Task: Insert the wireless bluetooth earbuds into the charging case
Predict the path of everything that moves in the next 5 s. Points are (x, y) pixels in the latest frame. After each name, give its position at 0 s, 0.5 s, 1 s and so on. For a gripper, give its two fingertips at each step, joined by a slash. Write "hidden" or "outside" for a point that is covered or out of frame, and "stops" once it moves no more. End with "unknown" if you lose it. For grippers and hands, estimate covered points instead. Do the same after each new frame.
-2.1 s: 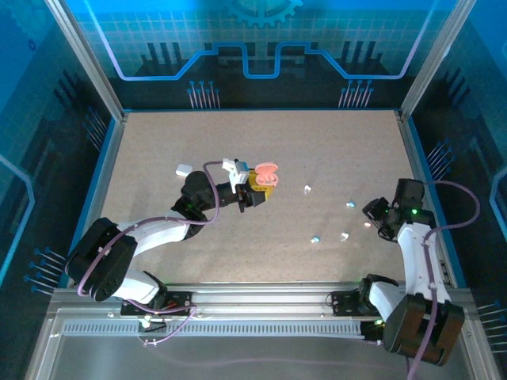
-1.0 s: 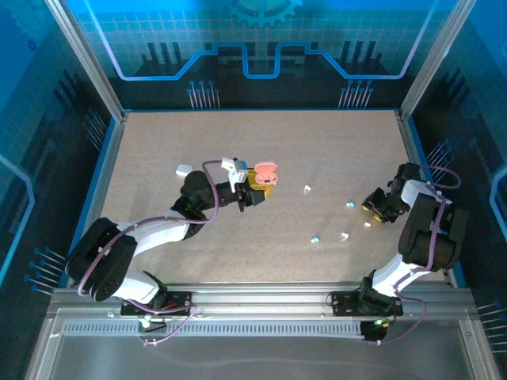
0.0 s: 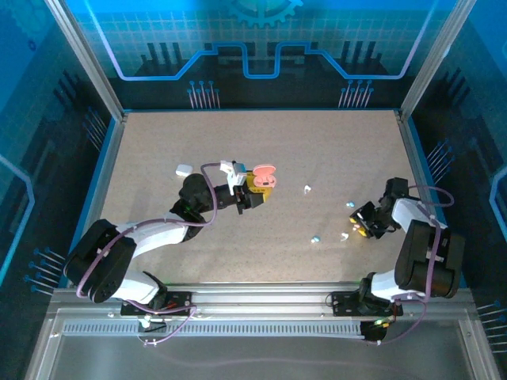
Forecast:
pink charging case: (265, 177) (265, 176) (265, 176) (265, 176) (265, 176) (265, 176) (265, 176) (265, 176) (265, 176) (261, 174) (253, 171)
pink earbud: (356, 227) (356, 226) (354, 225) (354, 224) (354, 223) (354, 224) (354, 224) (354, 224) (353, 224) (344, 223) (321, 222)
robot's right gripper: (352, 220)/(359, 229) (356, 222)/(363, 230) (350, 220)/(357, 228) (349, 215)/(357, 222) (349, 213)/(357, 218) (349, 217)/(356, 221) (350, 218)/(356, 221) (350, 218)/(356, 222) (350, 220)/(355, 223) (348, 214)/(352, 216) (310, 189)/(314, 190)

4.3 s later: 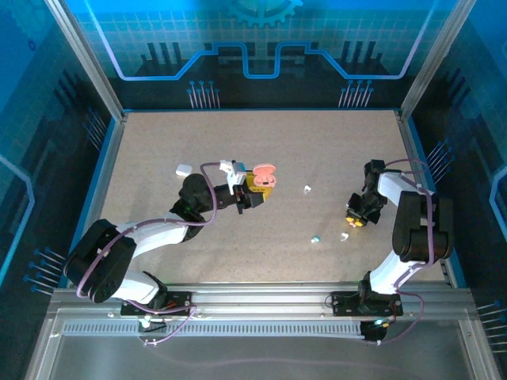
pink charging case: (265, 176) (256, 172) (248, 168) (245, 167) (246, 168) (247, 168) (257, 170) (269, 173) stops
pink earbud: (353, 224) (331, 222) (308, 221) (299, 221) (299, 221) (298, 213) (291, 176) (271, 178) (267, 180) hidden hidden
robot's left gripper: (267, 179)/(270, 188) (266, 177)/(270, 186) (250, 171)/(256, 179) (247, 169)/(253, 177) (247, 169)/(254, 178) (248, 170)/(254, 178) (259, 174)/(265, 181) (272, 176)/(277, 185) stops
robot's right gripper: (350, 220)/(354, 222) (330, 185)/(334, 188) (295, 213)/(300, 214) (293, 219)/(300, 218) (294, 219)/(300, 218) (295, 215)/(300, 214) (288, 171)/(292, 172) (268, 174)/(272, 175) (264, 173)/(268, 173) stops

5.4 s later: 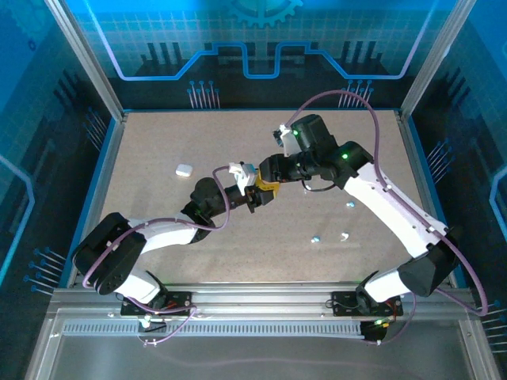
pink charging case: (270, 174) (270, 173) (276, 181) (276, 184) (276, 182) (274, 181) (280, 173) (282, 170) (277, 175) (273, 179) (273, 179)
robot's left gripper: (273, 175)/(278, 184) (273, 175)/(279, 184) (277, 182)/(282, 192) (277, 181)/(282, 191) (278, 179)/(282, 189) (278, 177)/(282, 188) (276, 176)/(283, 190) (265, 172)/(278, 190) (236, 153)/(256, 162) (226, 150)/(246, 153) (203, 162)/(225, 162)
robot's right gripper: (261, 173)/(270, 173) (270, 163)/(280, 161) (280, 150)/(292, 152) (276, 173)/(287, 175) (278, 177)/(287, 183) (276, 178)/(280, 182) (278, 176)/(280, 181) (290, 163)/(294, 168) (273, 172)/(277, 175) (271, 175)/(281, 180) (279, 160)/(292, 164)

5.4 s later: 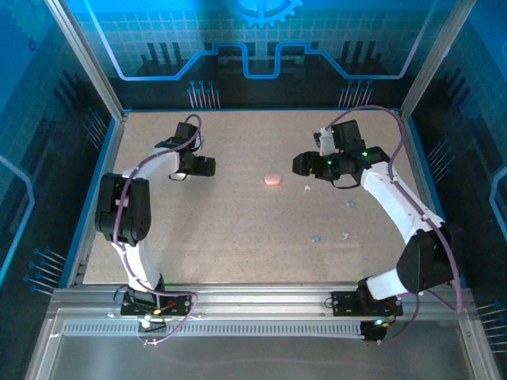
white charging case: (184, 170) (184, 170) (184, 171) (193, 173) (249, 202) hidden (266, 229) (266, 228) (265, 228) (265, 224) (266, 210)
robot's left gripper: (186, 168)/(208, 170) (176, 168)/(198, 171) (178, 169)/(196, 173) (187, 173)/(202, 177) (242, 200)/(257, 207) (258, 223)/(272, 233) (256, 221)/(274, 231) (234, 192)/(252, 194) (233, 192)/(252, 193) (232, 191)/(250, 192) (236, 185)/(254, 187)
robot's right gripper: (294, 168)/(309, 171) (294, 175)/(310, 179) (294, 177)/(310, 181) (294, 179)/(310, 183) (309, 188)/(326, 191) (315, 197)/(331, 200) (294, 208)/(309, 205) (272, 235)/(283, 222) (267, 235)/(275, 220) (266, 232)/(271, 222) (265, 220)/(270, 208)

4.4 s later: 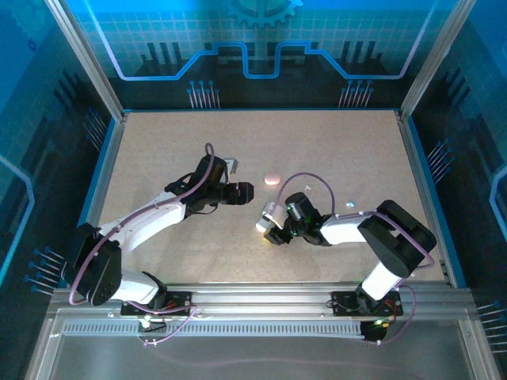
white charging case: (265, 226) (266, 212) (267, 197) (267, 193) (268, 191) (269, 189) (270, 189) (267, 186) (271, 179) stops
robot's left gripper: (232, 191)/(250, 192) (235, 187)/(253, 189) (249, 184)/(260, 191) (259, 191)/(265, 196) (266, 192)/(269, 195) (268, 192)/(270, 194) (269, 191)/(271, 193) (265, 188)/(266, 192) (271, 176)/(273, 181) stops
robot's right gripper: (266, 233)/(271, 222) (265, 224)/(270, 212) (270, 206)/(274, 192) (270, 201)/(274, 187) (270, 201)/(274, 187) (271, 199)/(276, 185) (271, 199)/(276, 184) (294, 168)/(308, 154) (286, 176)/(293, 169) (279, 179)/(287, 172) (279, 169)/(288, 162)

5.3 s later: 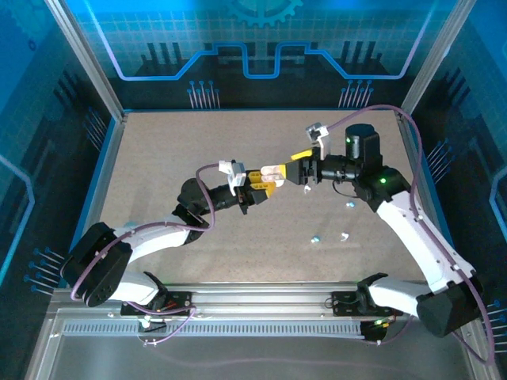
robot's right gripper: (281, 166)/(292, 159) (320, 165)/(334, 167) (315, 193)/(329, 198) (305, 182)/(318, 186) (302, 186)/(313, 189) (304, 187)/(313, 188) (305, 187)/(312, 188) (303, 187)/(311, 188) (304, 187)/(311, 188) (305, 183)/(312, 184) (307, 151)/(314, 151)

